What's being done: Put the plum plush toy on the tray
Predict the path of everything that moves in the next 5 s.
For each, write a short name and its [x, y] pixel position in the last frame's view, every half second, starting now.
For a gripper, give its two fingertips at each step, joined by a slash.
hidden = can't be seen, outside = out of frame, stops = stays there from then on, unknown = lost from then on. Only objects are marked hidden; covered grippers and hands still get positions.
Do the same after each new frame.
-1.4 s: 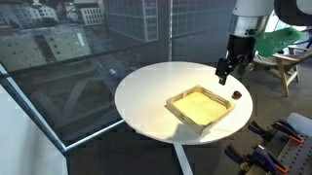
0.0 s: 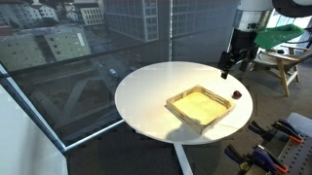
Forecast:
gripper: [241, 71]/[224, 78] [242, 69]/[225, 73] [244, 66]/[227, 69] [245, 63]/[228, 64] [244, 60]/[228, 60] [244, 58]/[228, 59] [246, 57]/[229, 57] [246, 57]/[229, 56] [245, 60]/[229, 60] [245, 65]/[230, 65] [248, 69]/[233, 69]

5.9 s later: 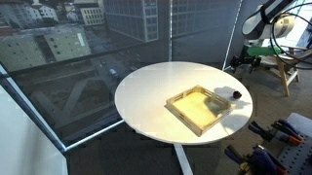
gripper: [248, 74]/[234, 74] [249, 79]/[234, 79] [251, 82]/[236, 82] [251, 86]/[236, 86] [251, 88]/[237, 88] [250, 90]/[236, 90] [249, 90]/[235, 91] [247, 91]/[233, 91] [245, 92]/[232, 92] [245, 94]/[232, 95] [243, 96]/[234, 96]

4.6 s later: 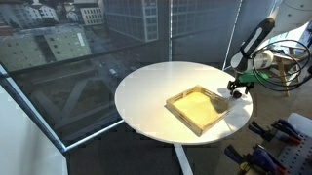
dark red plum plush toy: [237, 95] [237, 95] [237, 95] [238, 91] [238, 88] [238, 84] [239, 80] [241, 75] [240, 73] [239, 72] [238, 72]
gripper: [245, 94]/[232, 95] [243, 96]/[234, 96] [242, 96]/[234, 96] [242, 94]/[233, 94] [242, 90]/[233, 90] [243, 85]/[234, 86] [244, 81]/[235, 81] [246, 77]/[237, 77] [246, 74]/[237, 74] [243, 73]/[235, 74] [242, 73]/[234, 75]

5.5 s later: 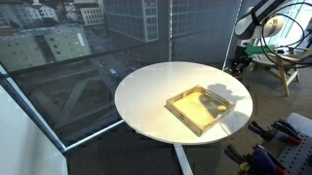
dark red plum plush toy: [236, 73] [232, 74] [229, 74] [226, 74] [222, 74] [218, 76] [215, 77] [213, 77] [210, 76] [209, 76] [209, 80]
gripper: [240, 74]/[232, 75] [236, 74]/[229, 75] [233, 74]/[226, 75] [230, 74]/[223, 75] [227, 74]/[219, 76] [223, 75]/[216, 77] [220, 76]/[213, 79] [217, 76]/[211, 79] [215, 75]/[208, 78] [214, 75]/[207, 78] [215, 78]/[208, 82]

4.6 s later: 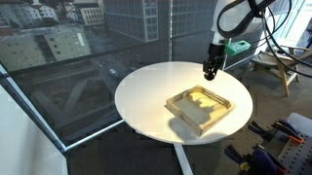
dark red plum plush toy: [209, 76] [209, 81] [209, 85] [209, 90] [208, 94] [208, 98] [208, 99] [208, 100] stops
gripper: [214, 75]/[207, 79] [215, 79]/[208, 83] [214, 84]/[208, 88] [213, 89]/[207, 92] [213, 93]/[207, 96] [212, 96]/[206, 100] [212, 98]/[206, 101] [212, 98]/[206, 102] [214, 97]/[205, 101] stops

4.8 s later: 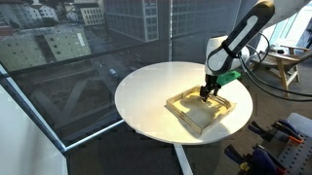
gripper: [215, 96]/[205, 101] [215, 93]/[205, 98] [215, 89]/[205, 94] [218, 85]/[207, 89] [221, 81]/[211, 85] [225, 78]/[215, 83] [228, 75]/[218, 79] [231, 70]/[220, 74] [233, 66]/[221, 70] [235, 65]/[223, 68] [239, 63]/[227, 66]

